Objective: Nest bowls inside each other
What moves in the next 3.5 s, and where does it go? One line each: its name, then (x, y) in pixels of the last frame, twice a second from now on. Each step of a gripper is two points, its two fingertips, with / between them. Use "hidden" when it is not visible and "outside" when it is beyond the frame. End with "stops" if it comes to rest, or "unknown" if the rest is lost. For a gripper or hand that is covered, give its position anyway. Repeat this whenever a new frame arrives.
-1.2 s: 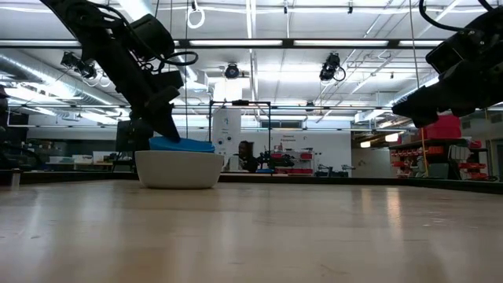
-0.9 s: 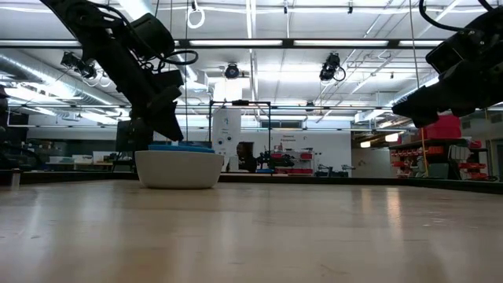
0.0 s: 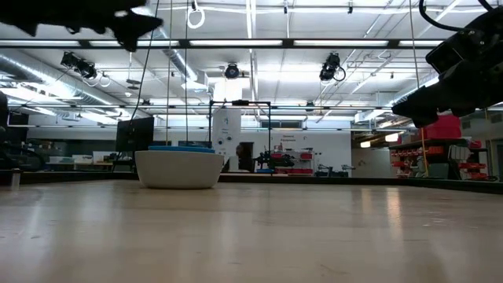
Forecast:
robot's left gripper: (163, 24)/(149, 6) (121, 65)/(94, 44) (109, 56)/(73, 34) (111, 70)/(77, 49) (121, 79)/(94, 62) stops
robot's right gripper: (407, 102)/(392, 112) (409, 101)/(393, 112) (450, 48)/(419, 63) (417, 73)/(399, 84) stops

